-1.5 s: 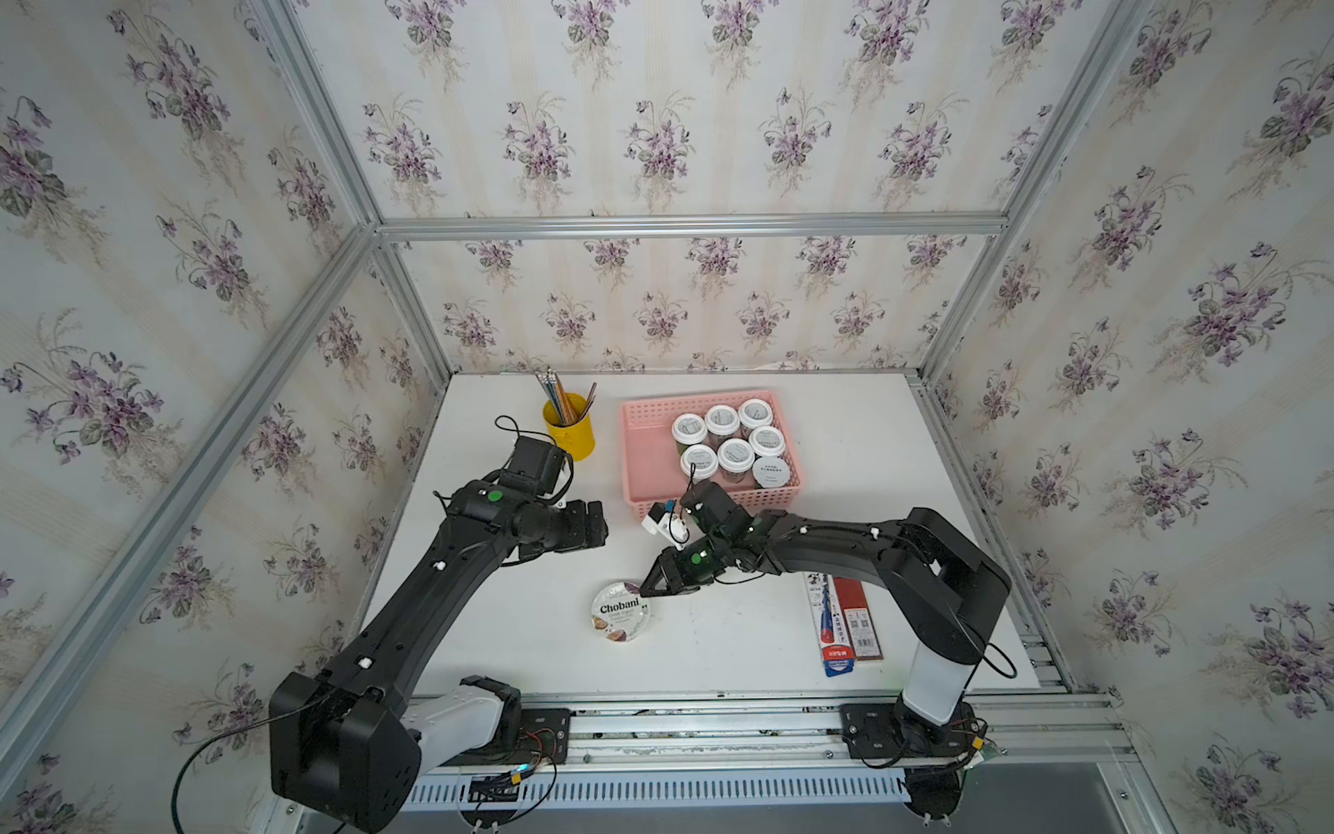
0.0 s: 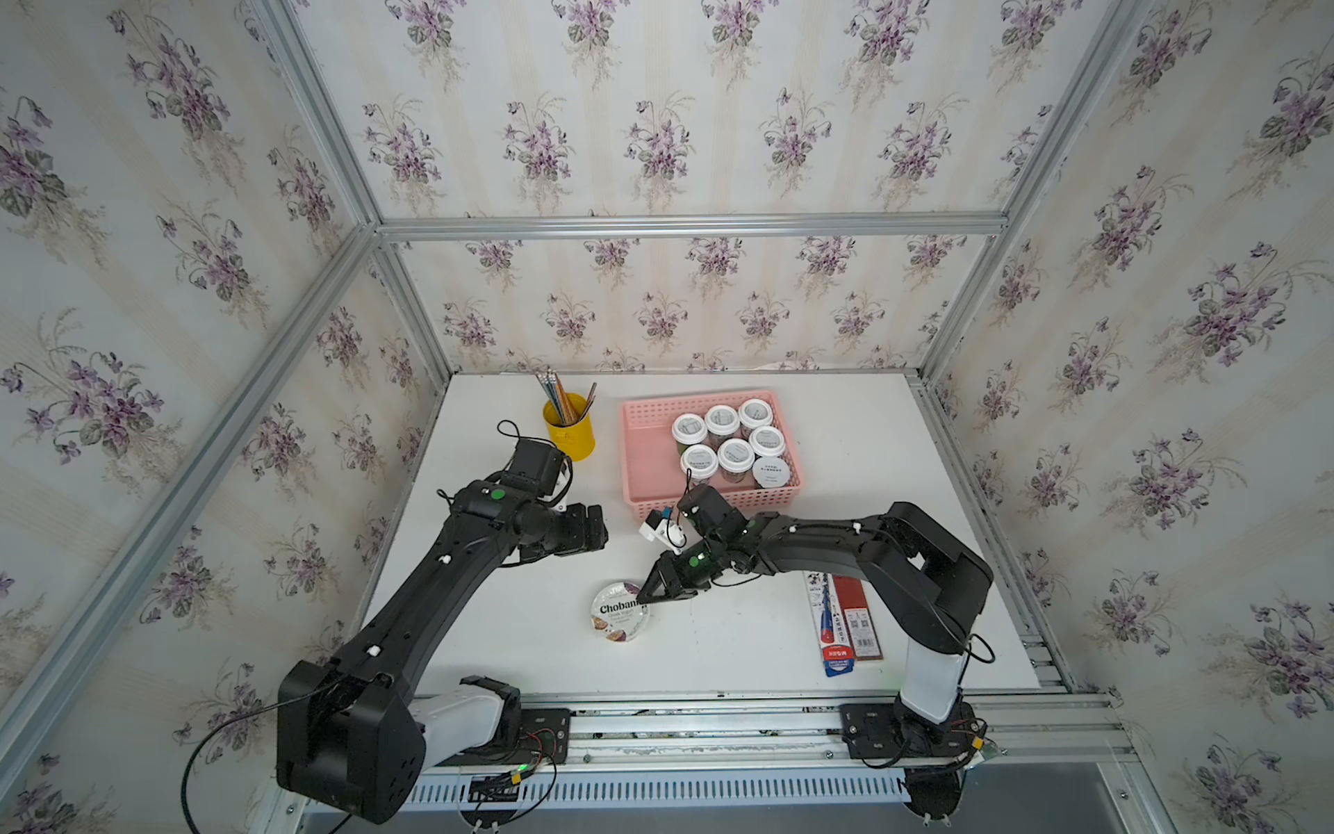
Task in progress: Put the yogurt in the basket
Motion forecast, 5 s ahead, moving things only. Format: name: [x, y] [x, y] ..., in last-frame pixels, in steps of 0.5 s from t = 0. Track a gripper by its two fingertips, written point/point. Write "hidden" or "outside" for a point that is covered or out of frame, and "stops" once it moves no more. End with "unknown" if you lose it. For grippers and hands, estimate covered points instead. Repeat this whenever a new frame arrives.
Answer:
white Chobani yogurt cup: [617, 611] [617, 611] [617, 610] [620, 608] [621, 606] [619, 603] [617, 599] [631, 519] [642, 461] [648, 458] [652, 469]
robot's left gripper: [560, 546]/[607, 536] [559, 546]/[606, 536] [556, 536]/[603, 525] [553, 535]/[601, 524] [554, 536]/[601, 525] [554, 537]/[601, 525] [552, 533]/[599, 522] [549, 517]/[596, 505] [548, 505]/[593, 492] stops
robot's right gripper: [639, 601]/[645, 600] [640, 601]/[644, 601] [640, 595]/[643, 595] [640, 596]/[646, 595] [639, 598]/[646, 598] [640, 598]/[644, 598] [641, 593]/[643, 593] [656, 513]/[659, 513] [663, 439]/[666, 439] [671, 452]/[674, 452] [673, 462]/[675, 462]

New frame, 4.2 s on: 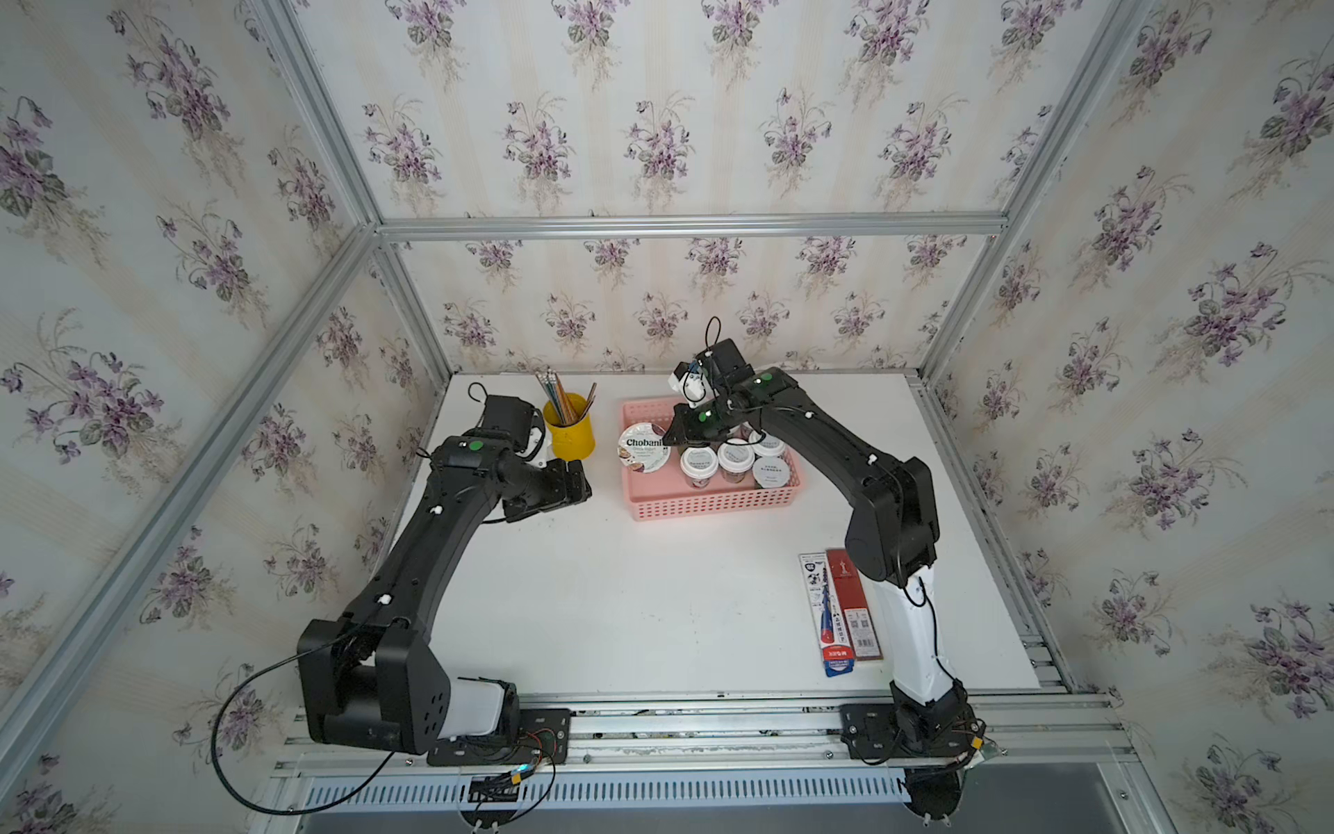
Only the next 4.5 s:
white Chobani yogurt cup: [644, 448] [651, 464] stops
robot's left gripper: [546, 505]/[591, 491] [546, 506]/[591, 492] [546, 507]/[590, 492] [543, 507]/[587, 492] [540, 506]/[585, 490] [531, 504]/[580, 488] [503, 495]/[556, 489] [516, 489]/[566, 493] [507, 482]/[556, 484] [506, 480]/[555, 481]
robot's right gripper: [664, 442]/[666, 442] [673, 457]/[675, 457] [672, 462]/[674, 462] [670, 465]/[674, 465] [667, 461]/[678, 461] [666, 442]/[683, 441] [789, 460]/[843, 452] [855, 488]/[910, 496] [862, 473]/[914, 484] [843, 472]/[894, 475]

